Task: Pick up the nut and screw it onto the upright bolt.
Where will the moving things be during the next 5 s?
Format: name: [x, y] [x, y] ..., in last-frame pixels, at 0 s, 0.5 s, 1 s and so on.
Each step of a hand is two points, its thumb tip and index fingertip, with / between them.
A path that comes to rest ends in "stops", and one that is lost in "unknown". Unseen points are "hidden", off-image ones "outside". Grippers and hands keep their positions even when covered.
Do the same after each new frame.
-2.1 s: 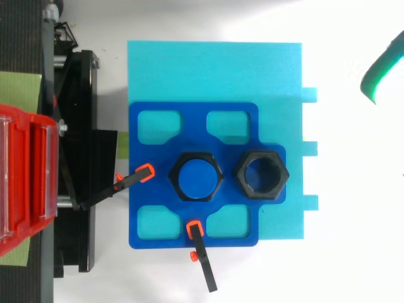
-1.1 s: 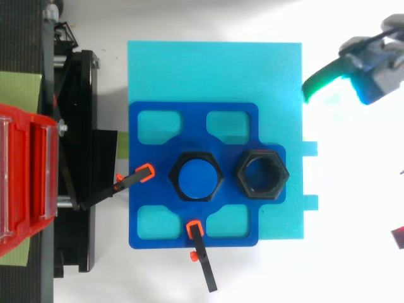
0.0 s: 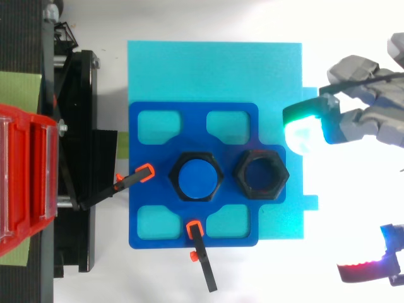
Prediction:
black hexagonal nut: [262, 175] [262, 175] [262, 175] [262, 175] [262, 175] [262, 175] [262, 175] [260, 170] [257, 166] [256, 165] [255, 163]
five-fingered robot hand: [338, 247]/[292, 141] [314, 256]/[276, 160] [301, 242]/[270, 150] [290, 225]/[267, 136] [281, 214]/[261, 129] [270, 215]/[251, 135] [265, 214]/[246, 138] [264, 206]/[250, 135] [264, 201]/[250, 131] [263, 199]/[249, 129] [263, 197]/[247, 127]

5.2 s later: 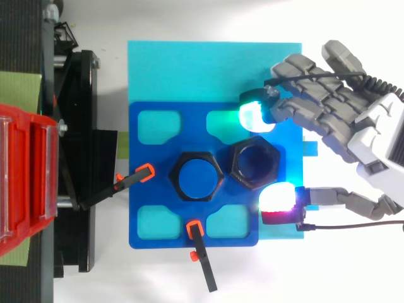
black hexagonal nut: [254, 162] [255, 164] [255, 166] [275, 170] [300, 165] [276, 163] [237, 151] [214, 146] [208, 157] [201, 167] [202, 180]
five-fingered robot hand: [263, 196]/[247, 126] [262, 197]/[249, 130] [261, 198]/[251, 133] [281, 207]/[272, 137] [308, 212]/[296, 125] [287, 213]/[267, 115] [251, 199]/[225, 103] [227, 187]/[205, 104] [220, 195]/[198, 116] [214, 204]/[191, 129] [215, 215]/[192, 142]

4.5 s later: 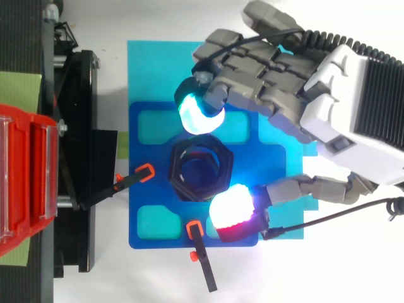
black hexagonal nut: [201, 167] [202, 180] [203, 184] [204, 182] [203, 182] [203, 182] [202, 184] [201, 185] [200, 180] [197, 178] [197, 179]
five-fingered robot hand: [214, 204]/[191, 129] [215, 215]/[192, 142] [216, 218]/[193, 146] [217, 217]/[194, 145] [216, 217]/[193, 144] [216, 217]/[193, 144] [216, 218]/[191, 146] [215, 219]/[190, 147] [215, 215]/[189, 143] [211, 214]/[186, 142] [211, 214]/[186, 142]

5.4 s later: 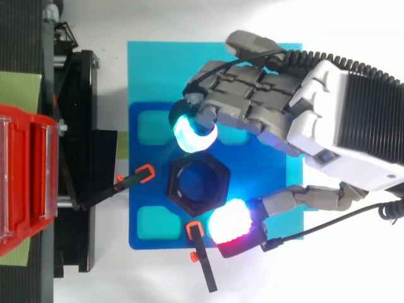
five-fingered robot hand: [212, 218]/[186, 148] [213, 216]/[187, 146] [214, 214]/[189, 144] [214, 213]/[189, 143] [216, 211]/[192, 141] [216, 211]/[184, 139] [210, 213]/[168, 123] [195, 234]/[147, 127] [190, 264]/[139, 153] [194, 270]/[148, 169] [197, 273]/[152, 176]

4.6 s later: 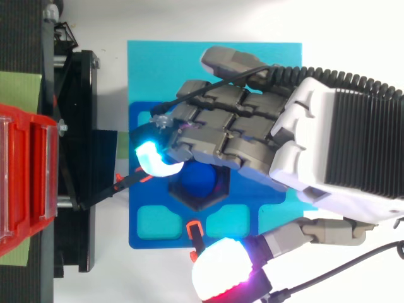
five-fingered robot hand: [195, 270]/[151, 172] [197, 274]/[153, 177] [198, 261]/[160, 172] [200, 247]/[173, 165] [203, 228]/[190, 157] [214, 188]/[230, 147] [213, 177]/[205, 114] [202, 207]/[172, 139] [191, 237]/[138, 163] [186, 255]/[124, 179] [191, 251]/[138, 179]

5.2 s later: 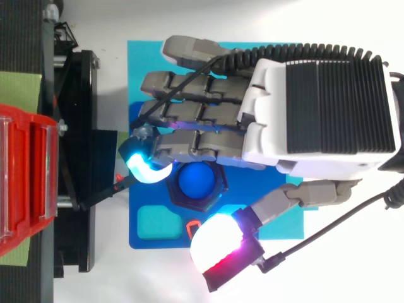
five-fingered robot hand: [193, 249]/[144, 179] [195, 247]/[150, 179] [200, 219]/[178, 156] [213, 180]/[219, 134] [220, 164]/[213, 107] [211, 188]/[157, 105] [204, 235]/[129, 142] [210, 249]/[138, 163] [214, 255]/[141, 175] [216, 251]/[148, 174] [220, 242]/[155, 170]

